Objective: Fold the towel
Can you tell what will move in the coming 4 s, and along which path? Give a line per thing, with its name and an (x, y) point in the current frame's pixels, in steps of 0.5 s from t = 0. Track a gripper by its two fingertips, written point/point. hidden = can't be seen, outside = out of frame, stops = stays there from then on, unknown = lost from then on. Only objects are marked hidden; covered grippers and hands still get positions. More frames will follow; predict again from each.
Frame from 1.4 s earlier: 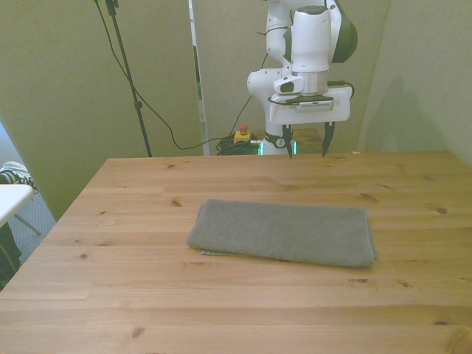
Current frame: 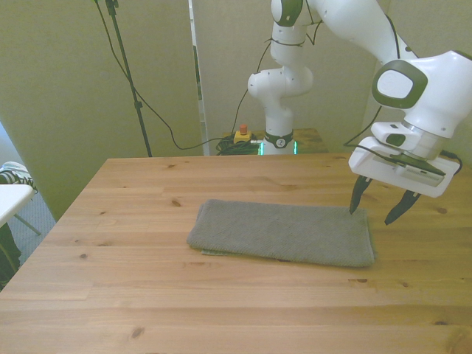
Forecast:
gray towel: (283, 232) (283, 232) (283, 232) (283, 232) (281, 230) (274, 224) (254, 221) (238, 220) (228, 219)
gripper: (353, 208)/(386, 218) (347, 220)/(378, 231) (330, 220)/(361, 234) (329, 220)/(356, 233) (333, 224)/(346, 229) (322, 199)/(325, 200) (265, 175)/(265, 176) (230, 188)/(231, 188) (218, 188)/(219, 189)

